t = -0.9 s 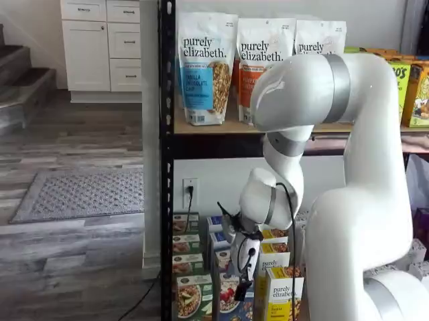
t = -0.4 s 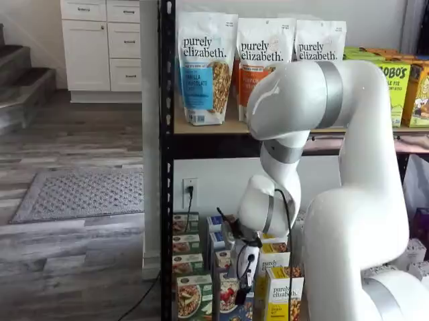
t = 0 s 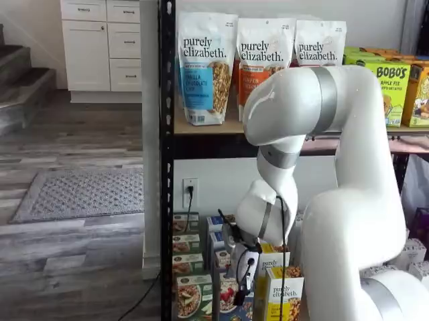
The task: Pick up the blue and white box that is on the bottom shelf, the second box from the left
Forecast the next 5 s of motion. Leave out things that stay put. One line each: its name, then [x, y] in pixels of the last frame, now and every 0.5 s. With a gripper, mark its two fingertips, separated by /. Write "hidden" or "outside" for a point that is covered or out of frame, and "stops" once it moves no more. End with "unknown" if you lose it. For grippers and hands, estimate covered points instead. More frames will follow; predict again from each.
robot gripper: [237, 305]/[243, 294] [237, 300]/[243, 290] [239, 296]/[245, 287] [237, 295]/[244, 286] [236, 294]/[242, 286] [235, 293]/[241, 285] [234, 293]/[241, 285] [234, 294]/[240, 286] [235, 295]/[240, 287] [237, 296]/[241, 288] [238, 297]/[241, 289]

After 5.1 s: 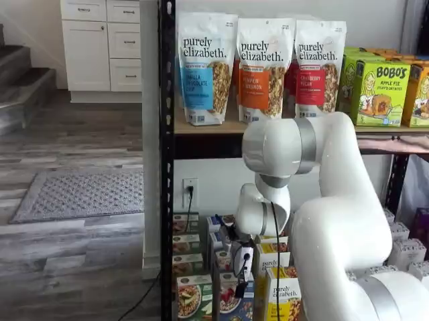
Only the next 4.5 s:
blue and white cereal box: [236, 301] [237, 302] [237, 302] [237, 303] [239, 305] [243, 307] [249, 309] [255, 309] [259, 299] [258, 283]
robot gripper: [239, 298]/[241, 290] [239, 297]/[241, 291] [237, 297]/[240, 292] [238, 297]/[241, 292] [240, 298]/[242, 293] [244, 300]/[246, 294] [250, 302]/[252, 296] [256, 301]/[258, 296] [261, 289]/[263, 284] [261, 265]/[263, 261]

